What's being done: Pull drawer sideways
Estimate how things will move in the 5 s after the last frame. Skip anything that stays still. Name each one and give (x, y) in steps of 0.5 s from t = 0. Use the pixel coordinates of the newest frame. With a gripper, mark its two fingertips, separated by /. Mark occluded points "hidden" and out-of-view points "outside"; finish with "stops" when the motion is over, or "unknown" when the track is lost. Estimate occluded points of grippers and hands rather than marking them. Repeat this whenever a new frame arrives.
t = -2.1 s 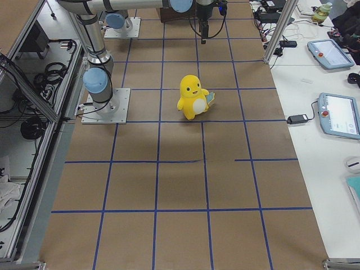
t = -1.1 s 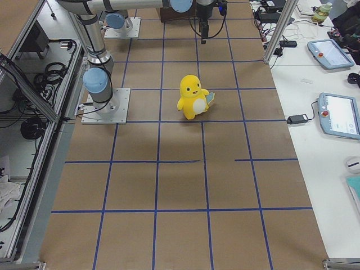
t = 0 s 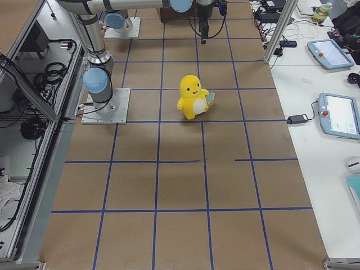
robot's left gripper: outside outside outside outside/(190, 5) outside/(190, 10) outside/(190, 8) outside/(191, 7) outside/(191, 5) stops

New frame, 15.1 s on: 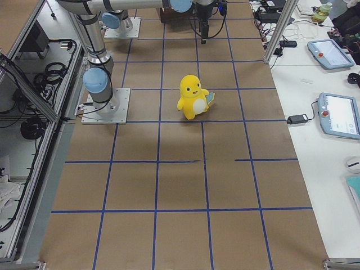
robot's left gripper: (189, 2)/(189, 5) (189, 3)/(190, 5) (190, 5)/(190, 7) (191, 6)/(191, 8) (191, 7)/(192, 10) (191, 5)/(192, 12) outside/(196, 11) outside/(198, 7) outside/(196, 7) outside outside

